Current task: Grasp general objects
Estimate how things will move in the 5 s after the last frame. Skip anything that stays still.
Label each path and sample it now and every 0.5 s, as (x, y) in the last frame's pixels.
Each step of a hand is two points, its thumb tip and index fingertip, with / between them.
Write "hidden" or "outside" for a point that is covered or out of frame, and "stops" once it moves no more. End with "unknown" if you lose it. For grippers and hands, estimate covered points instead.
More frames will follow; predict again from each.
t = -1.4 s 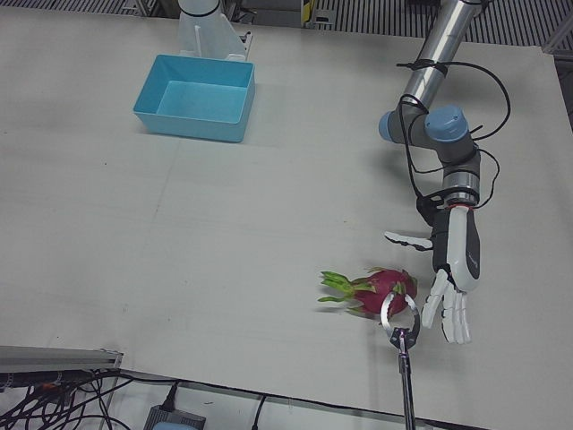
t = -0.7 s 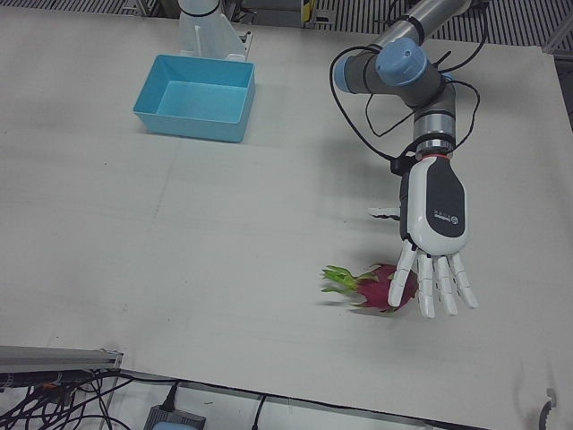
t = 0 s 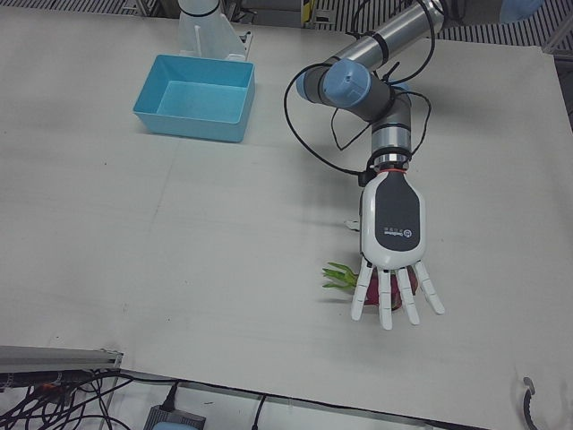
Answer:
white five-fingered robot hand: (346, 224)/(355, 318) (347, 230)/(355, 324) (348, 236)/(354, 330) (348, 242)/(353, 336) (348, 244)/(359, 324) (351, 246)/(366, 323) (357, 247)/(372, 331) (359, 248)/(374, 333) (356, 248)/(371, 332) (353, 248)/(369, 331) (356, 251)/(374, 330)

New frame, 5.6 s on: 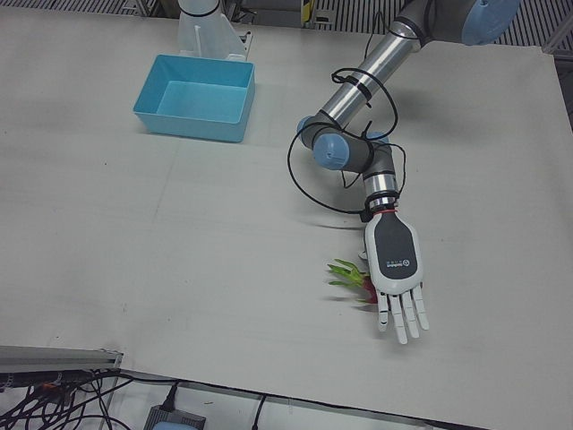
red dragon fruit with green leaves: (386, 285) (387, 283) (389, 281) (386, 278) (379, 273) (372, 267) (343, 254) (312, 241) (280, 232) (231, 183) (179, 129)
white five-fingered robot hand: (362, 256)/(382, 330) (365, 257)/(382, 323) (367, 258)/(382, 317) (365, 257)/(379, 311) (356, 254)/(373, 305) (347, 252)/(368, 299) (318, 234)/(334, 287) (286, 215)/(298, 274) (268, 206)/(262, 264) (233, 154)/(209, 205) (196, 97)/(154, 141)

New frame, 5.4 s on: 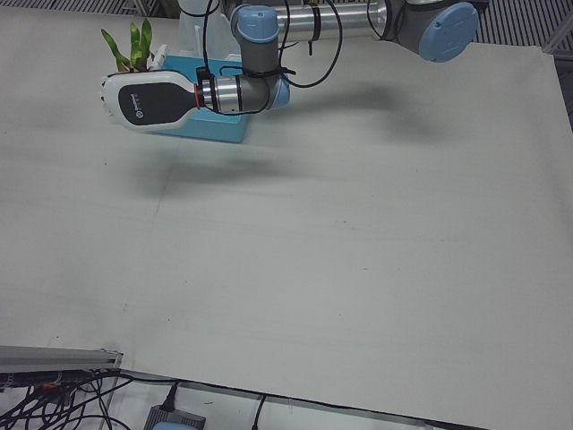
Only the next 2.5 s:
red dragon fruit with green leaves: (134, 82) (138, 58) (153, 64) (169, 76) (186, 88) (193, 94)
white five-fingered robot hand: (164, 47)/(107, 84) (166, 25)/(108, 56) (169, 22)/(106, 50) (173, 23)/(103, 49) (176, 24)/(100, 47) (177, 41)/(95, 68)

